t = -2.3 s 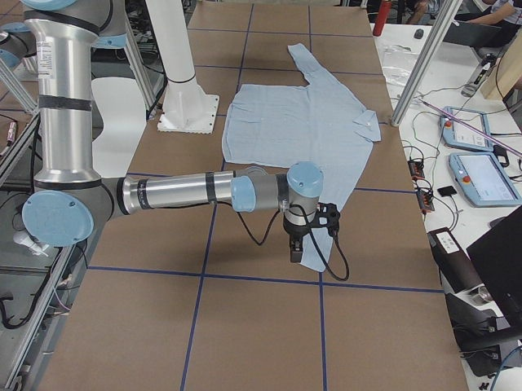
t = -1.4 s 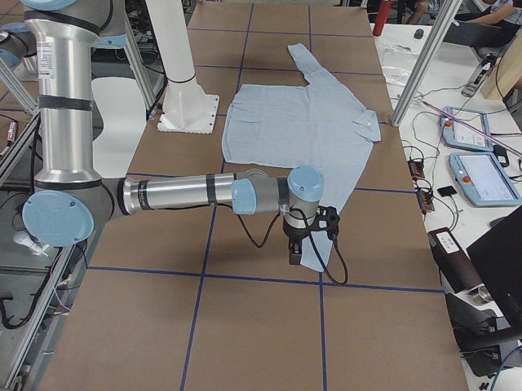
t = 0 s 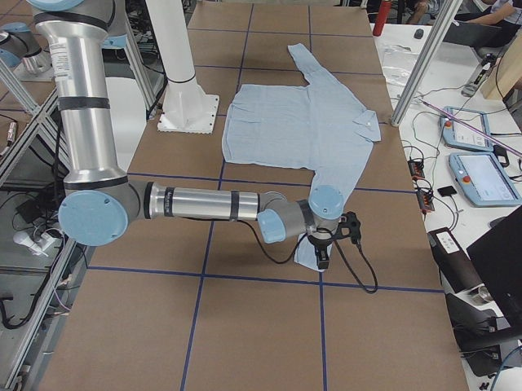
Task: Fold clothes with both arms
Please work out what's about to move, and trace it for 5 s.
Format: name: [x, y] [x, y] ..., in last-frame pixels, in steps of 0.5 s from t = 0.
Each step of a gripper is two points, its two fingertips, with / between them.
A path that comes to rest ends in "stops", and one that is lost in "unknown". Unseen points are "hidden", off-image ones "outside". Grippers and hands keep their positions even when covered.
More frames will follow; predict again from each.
robot's right gripper: [317, 237]/[322, 263] [328, 236]/[333, 260] [323, 247]/[328, 270] [320, 254]/[325, 274] [319, 260]/[323, 276] [319, 262]/[323, 276] [322, 268]/[322, 268] [330, 250]/[330, 250] [331, 210]/[331, 210] [324, 158]/[324, 158] [329, 121]/[329, 122]

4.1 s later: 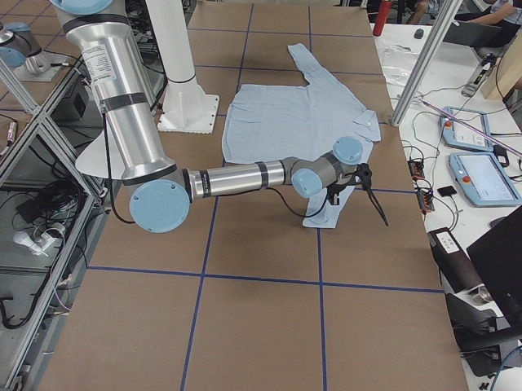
light blue shirt: [308, 133] [308, 129] [307, 126] [306, 124] stops
robot's left gripper: outside outside outside outside outside outside outside [303, 1]/[299, 7] [306, 14]/[304, 20] [306, 27]/[305, 33] [302, 39]/[301, 44]
robot's right gripper: [329, 197]/[329, 197] [324, 147]/[324, 148] [330, 114]/[330, 114] [328, 93]/[328, 94] [329, 87]/[329, 87] [330, 86]/[330, 86] [331, 80]/[330, 84] [328, 71]/[322, 86] [311, 92]/[303, 108] [301, 113]/[294, 130] [297, 122]/[290, 138]

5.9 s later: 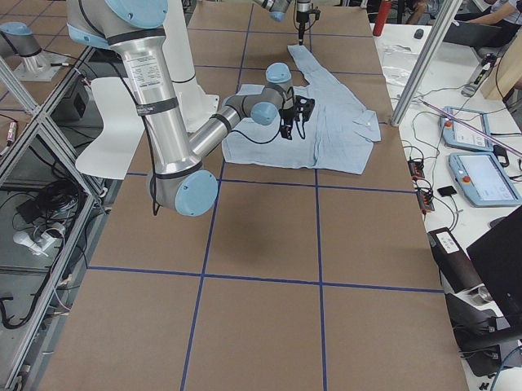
robot's left gripper: [301, 43]/[300, 46] [300, 45]/[299, 47] [299, 46]/[299, 46] [306, 44]/[306, 44] [316, 59]/[316, 59] [325, 83]/[325, 83] [323, 98]/[323, 98] [320, 107]/[320, 107] [321, 112]/[322, 112] [317, 109]/[325, 110] [306, 93]/[314, 93]
robot's right gripper: [297, 122]/[290, 139] [297, 122]/[290, 139] [297, 121]/[290, 138] [298, 124]/[291, 141] [299, 142]/[294, 160] [300, 155]/[296, 174] [300, 159]/[297, 177] [299, 162]/[296, 180] [299, 164]/[295, 182] [297, 162]/[294, 181] [284, 152]/[279, 171]

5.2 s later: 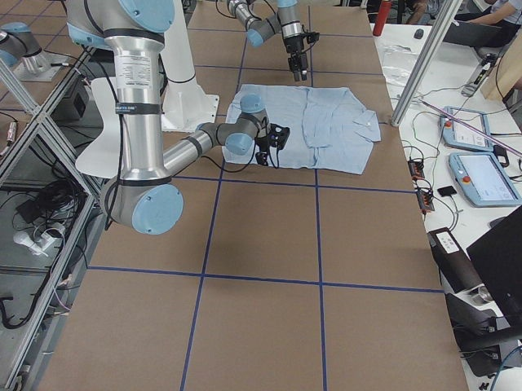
robot's left gripper: [298, 82]/[305, 81] [293, 74]/[298, 72] [293, 72]/[298, 71] [293, 72]/[298, 70] [293, 72]/[298, 70] [292, 72]/[298, 71] [278, 71]/[283, 71] [250, 75]/[254, 80] [244, 79]/[247, 86] [244, 83]/[246, 88] [242, 85]/[244, 89]
robot's right gripper: [274, 148]/[266, 165] [248, 146]/[237, 160] [237, 153]/[226, 164] [236, 155]/[226, 164] [235, 156]/[227, 163] [232, 160]/[231, 160] [231, 157]/[231, 157] stops

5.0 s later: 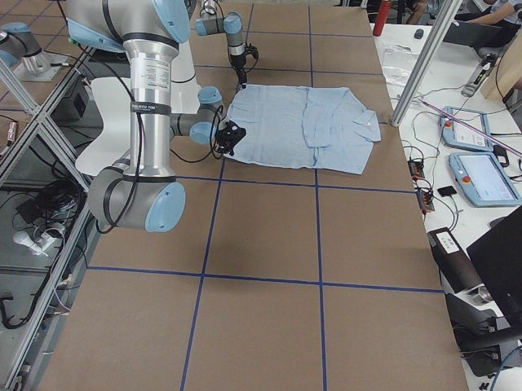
light blue shirt: [303, 128] [303, 127] [303, 127] [303, 126] [303, 125] [303, 124] [305, 123] [311, 125] [317, 127] [320, 127] [322, 126]
robot's left gripper: [242, 85]/[244, 89] [241, 86]/[243, 89] [241, 86]/[242, 86] [237, 81]/[237, 81] [230, 69]/[230, 69] [249, 60]/[249, 60] [274, 54]/[274, 54] [290, 55]/[290, 55] [311, 65]/[311, 65] [329, 73]/[329, 73] [340, 79]/[340, 79]
robot's right gripper: [232, 155]/[232, 155] [233, 155]/[233, 155] [234, 155]/[234, 155] [229, 156]/[229, 156] [223, 148]/[223, 148] [241, 133]/[241, 133] [263, 125]/[263, 125] [290, 131]/[289, 132] [311, 138]/[311, 138] [330, 142]/[330, 142] [338, 151]/[338, 151]

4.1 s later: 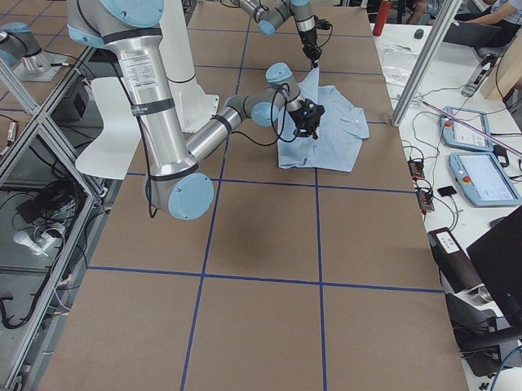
robot's left gripper: [316, 68]/[316, 68] [333, 75]/[333, 75] [341, 80]/[341, 80] [343, 81]/[343, 82] [343, 81]/[344, 82] [344, 79]/[346, 80] stops
robot's right gripper: [316, 139]/[316, 139] [333, 144]/[333, 144] [339, 152]/[339, 152] [343, 157]/[343, 157] [345, 159]/[344, 160] [336, 151]/[330, 158] [302, 156]/[294, 165] [295, 157]/[287, 166] [295, 159]/[286, 167] [298, 159]/[290, 166] [294, 160]/[294, 160]

